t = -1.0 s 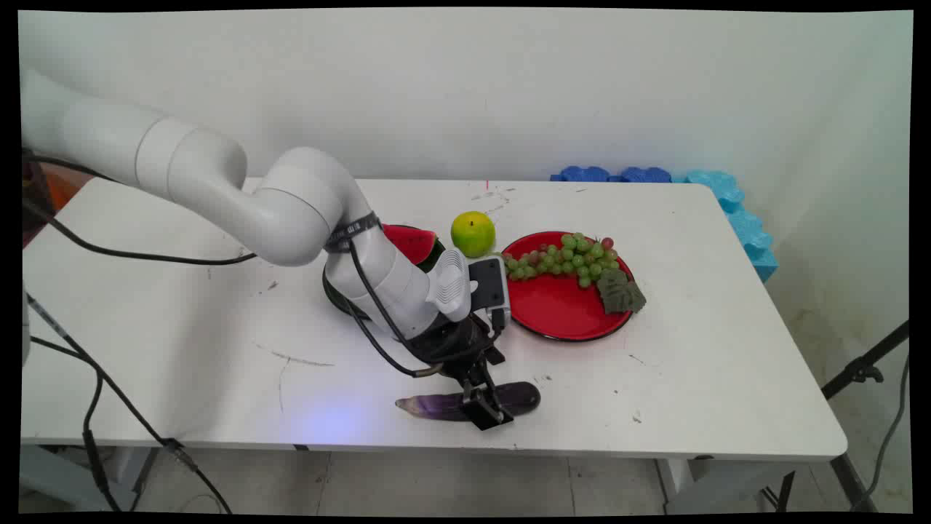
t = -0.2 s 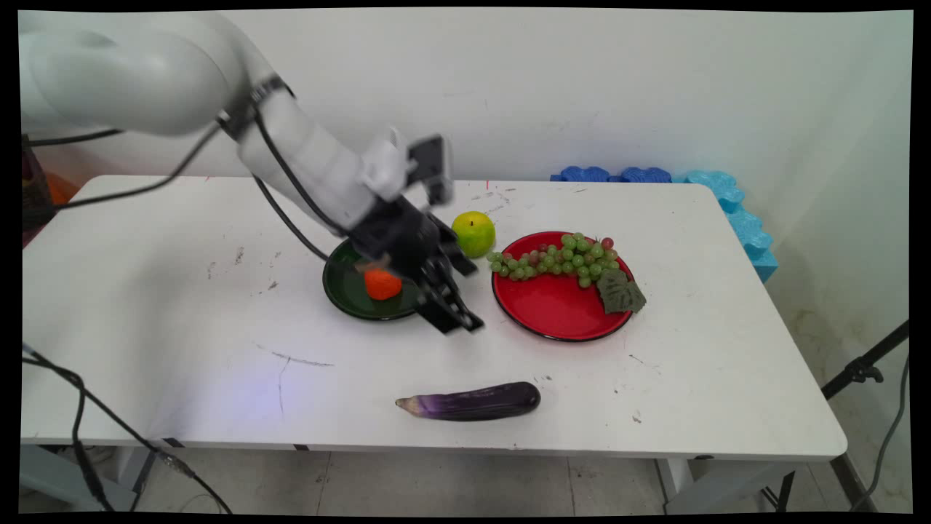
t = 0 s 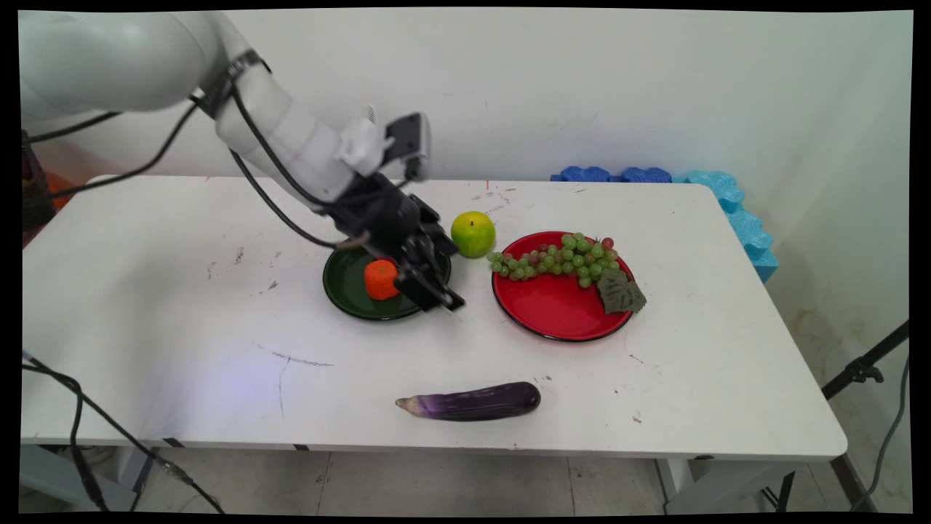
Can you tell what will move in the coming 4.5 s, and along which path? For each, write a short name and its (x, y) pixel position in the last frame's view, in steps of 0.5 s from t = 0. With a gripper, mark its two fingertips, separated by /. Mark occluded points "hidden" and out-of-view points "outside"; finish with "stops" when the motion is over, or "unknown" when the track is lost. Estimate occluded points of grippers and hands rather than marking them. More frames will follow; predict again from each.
orange fruit: (383, 279) (383, 279) (383, 279) (383, 279) (383, 273) (389, 255) (413, 236) (434, 265) (448, 297) (458, 317)
black robot gripper: (457, 304)/(452, 250) (399, 286)/(409, 238) (390, 294)/(391, 249) (382, 297)/(384, 256) (382, 285)/(384, 254) (390, 264)/(391, 239) (417, 245)/(415, 220) (439, 274)/(435, 248) (454, 304)/(449, 278) (464, 325)/(458, 298)

